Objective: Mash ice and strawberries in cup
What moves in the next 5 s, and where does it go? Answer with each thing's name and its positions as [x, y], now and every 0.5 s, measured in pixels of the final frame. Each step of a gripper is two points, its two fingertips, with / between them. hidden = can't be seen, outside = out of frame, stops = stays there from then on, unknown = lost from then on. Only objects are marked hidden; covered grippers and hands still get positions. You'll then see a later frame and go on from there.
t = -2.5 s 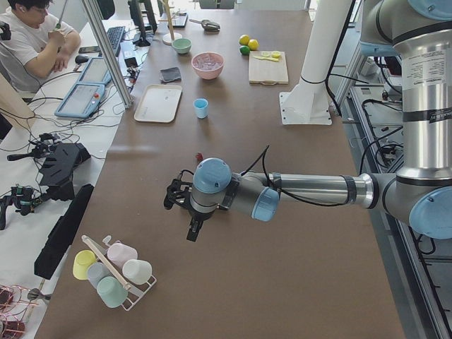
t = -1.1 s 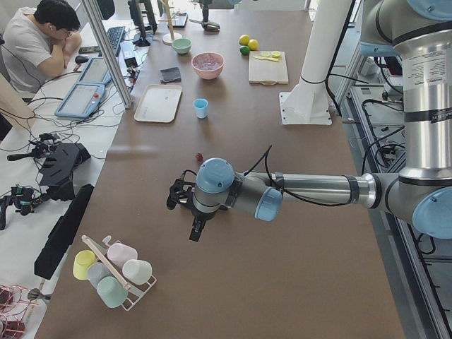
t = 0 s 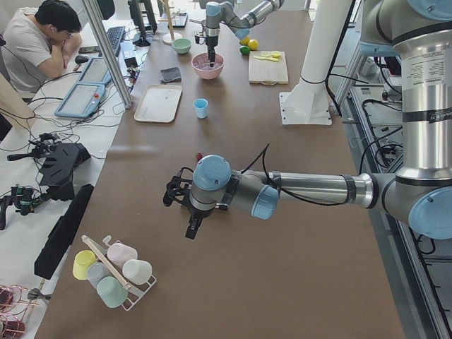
robot's left gripper: [191, 233]/[200, 209] [190, 232]/[199, 208] [188, 231]/[198, 207] [187, 230]/[196, 206] stops

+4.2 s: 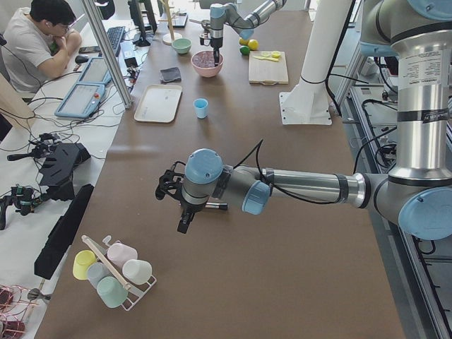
clear ice cube: hidden hidden hidden hidden hidden [216, 65] [216, 65] [216, 65] [216, 61] [213, 63] [208, 76]
robot's right gripper: [216, 70]/[216, 67] [216, 69]/[216, 68] [216, 69]/[215, 65] [216, 71]/[215, 65] [217, 72]/[216, 67] [216, 72]/[216, 69] [216, 72]/[216, 69] [216, 72]/[216, 69] [216, 67]/[215, 65] [214, 63]/[214, 61] [205, 82]/[205, 79]

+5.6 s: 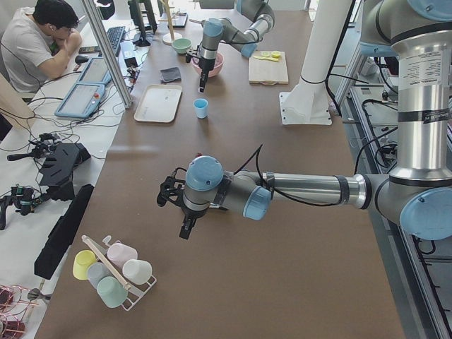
clear ice cube: [201, 91] [201, 99] [201, 104] hidden hidden hidden hidden hidden hidden hidden hidden
robot's right gripper: [200, 98]/[201, 95] [199, 103]/[200, 100] [200, 105]/[202, 99] [196, 82]/[197, 73] [192, 60]/[190, 50] [194, 53]/[190, 42] [196, 57]/[191, 47] [199, 62]/[194, 52] [201, 64]/[195, 54] [201, 65]/[196, 56] [200, 65]/[196, 58]

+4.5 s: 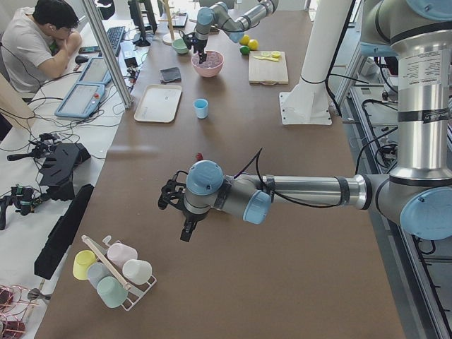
clear ice cube: [201, 61] [201, 61] [201, 61] [201, 61] [201, 61] [202, 57] [203, 56] [203, 72] [203, 89] hidden hidden
robot's right gripper: [201, 65]/[196, 56] [200, 65]/[196, 58] [200, 65]/[196, 59] [199, 65]/[197, 60] [199, 64]/[198, 62] [199, 63]/[198, 60] [202, 57]/[200, 54] [204, 73]/[204, 70] [205, 94]/[205, 92] [203, 101]/[203, 99] [202, 102]/[202, 99]

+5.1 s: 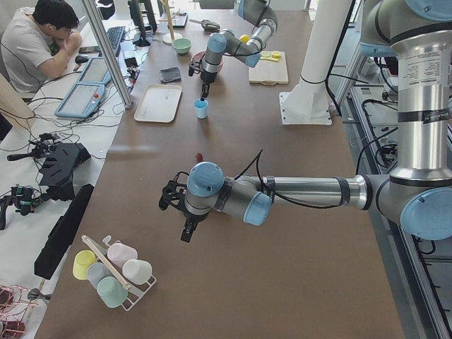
robot's right gripper: [202, 102]/[202, 99] [201, 101]/[201, 93] [207, 85]/[205, 76] [215, 68]/[213, 61] [214, 62]/[211, 55] [210, 66]/[206, 60] [210, 66]/[207, 60] [211, 68]/[208, 62] stops

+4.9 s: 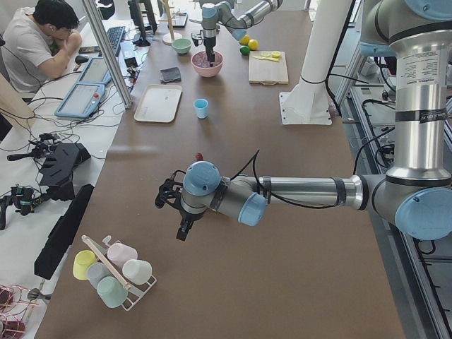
clear ice cube: [211, 65] [211, 65] [211, 65] [211, 64] [207, 67] [201, 73] [202, 88] [202, 94] [201, 98] hidden hidden
robot's right gripper: [212, 69]/[209, 64] [211, 68]/[210, 65] [211, 68]/[210, 66] [210, 65]/[209, 63] [204, 62]/[203, 60] [201, 75]/[201, 73] [203, 91]/[204, 88] [202, 97]/[203, 95] [201, 100]/[202, 98] [201, 101]/[201, 98] [199, 101]/[201, 93]

